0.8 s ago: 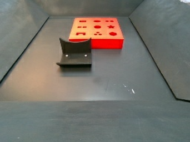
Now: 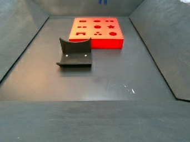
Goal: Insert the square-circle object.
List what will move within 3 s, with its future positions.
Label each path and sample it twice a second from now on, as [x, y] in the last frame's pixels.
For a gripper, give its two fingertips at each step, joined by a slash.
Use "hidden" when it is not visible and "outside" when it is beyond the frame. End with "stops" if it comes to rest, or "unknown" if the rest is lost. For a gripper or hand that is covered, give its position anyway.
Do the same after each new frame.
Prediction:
blue square-circle two-pronged peg: [103, 1] [108, 4] [110, 10] [111, 11] [110, 14] [110, 17] [111, 19]
robot gripper: outside outside [105, 6]/[115, 6] [106, 7]/[117, 7] [106, 10]/[116, 10] [106, 13]/[116, 13] [106, 16]/[116, 16]

